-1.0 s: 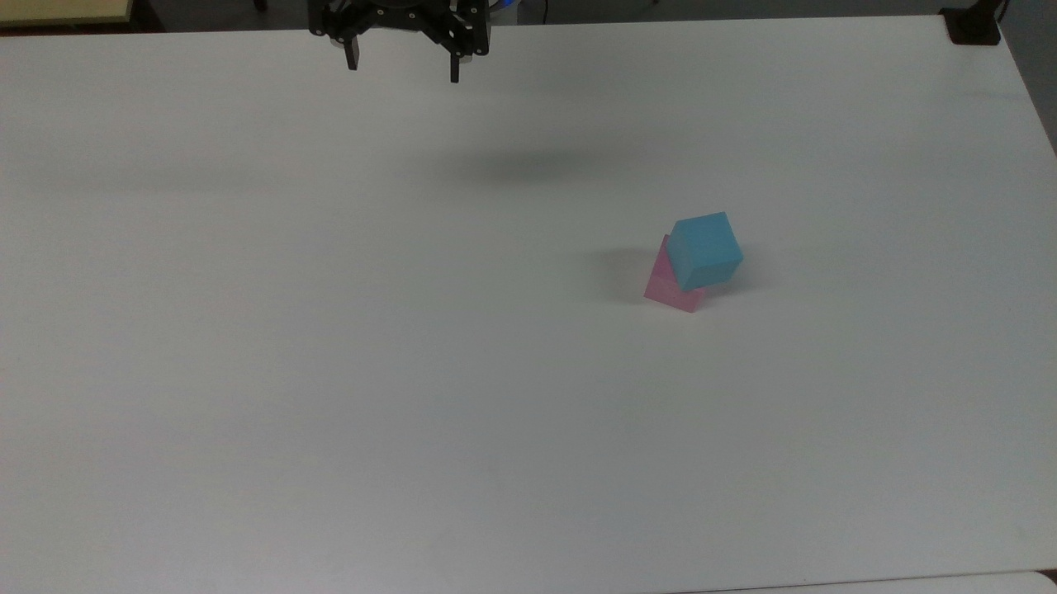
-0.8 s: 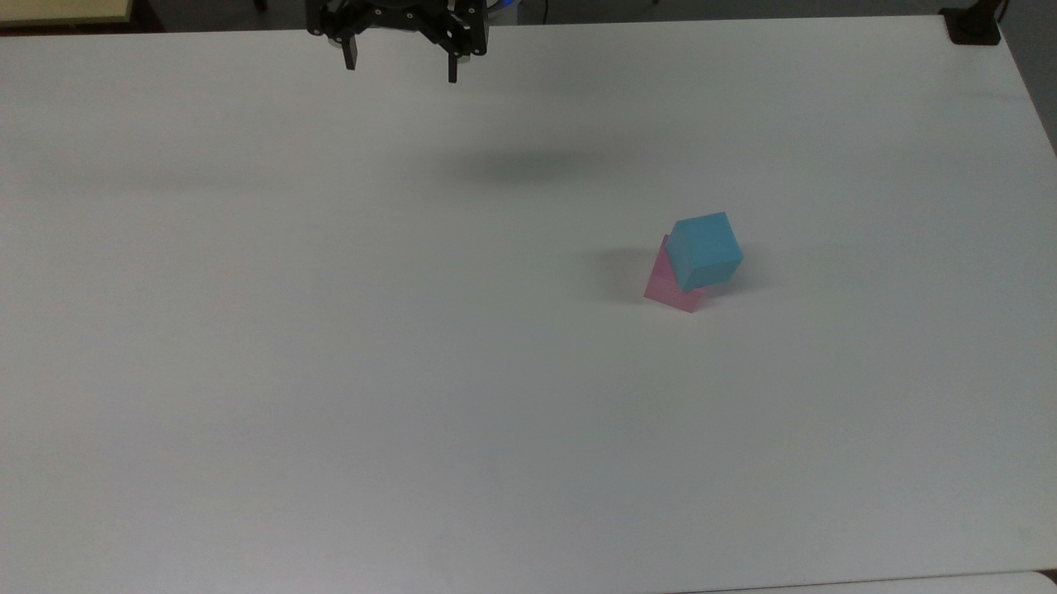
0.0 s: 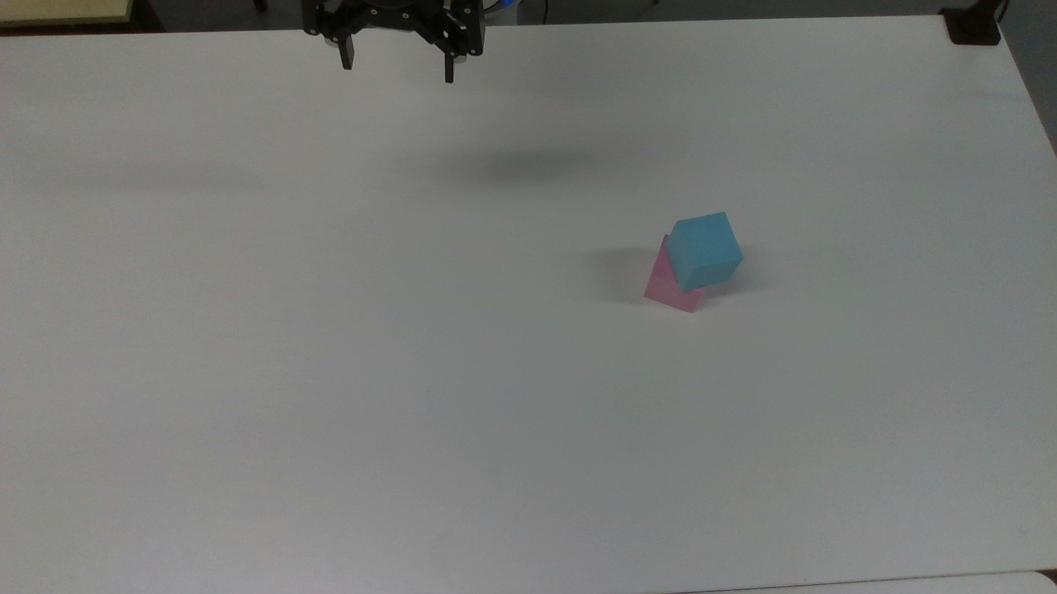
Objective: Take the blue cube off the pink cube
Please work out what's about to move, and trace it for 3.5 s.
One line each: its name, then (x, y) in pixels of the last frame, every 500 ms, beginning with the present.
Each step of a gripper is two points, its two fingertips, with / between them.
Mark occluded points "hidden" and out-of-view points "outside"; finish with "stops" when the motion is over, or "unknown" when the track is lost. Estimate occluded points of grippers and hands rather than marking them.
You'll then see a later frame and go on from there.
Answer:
blue cube: (705, 251) (705, 251) (705, 251) (705, 251) (697, 257) (576, 274) (457, 304) (424, 312)
gripper: (353, 61)/(446, 76) (413, 93)/(505, 98) (598, 179)/(680, 178) (674, 234)/(750, 229) (674, 247)/(725, 245) (567, 262)/(613, 261) (408, 288)/(454, 291) (373, 287)/(450, 293)

